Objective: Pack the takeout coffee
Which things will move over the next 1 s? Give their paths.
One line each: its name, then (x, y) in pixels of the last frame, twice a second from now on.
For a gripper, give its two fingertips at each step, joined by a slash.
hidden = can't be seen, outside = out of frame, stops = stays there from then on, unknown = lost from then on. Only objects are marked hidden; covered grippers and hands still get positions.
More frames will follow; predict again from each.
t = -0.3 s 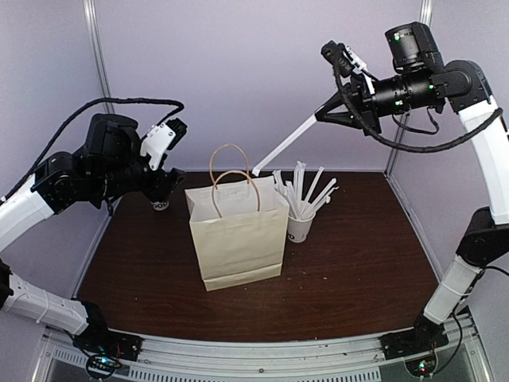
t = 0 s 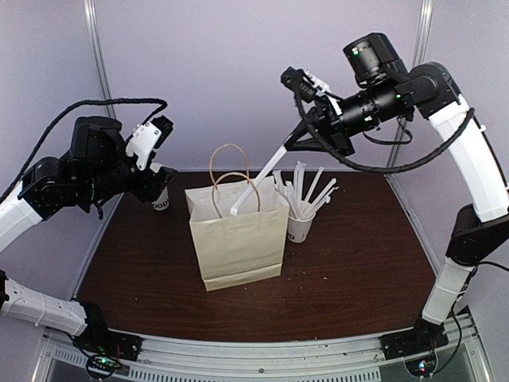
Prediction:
white wrapped straw: (260, 179) (236, 226) (235, 231)
robot's left gripper: (155, 156)/(175, 173) (145, 170)/(167, 188) (141, 177)/(168, 196)
robot's right gripper: (285, 147)/(285, 147) (227, 185)/(233, 160) (331, 138)/(348, 117)

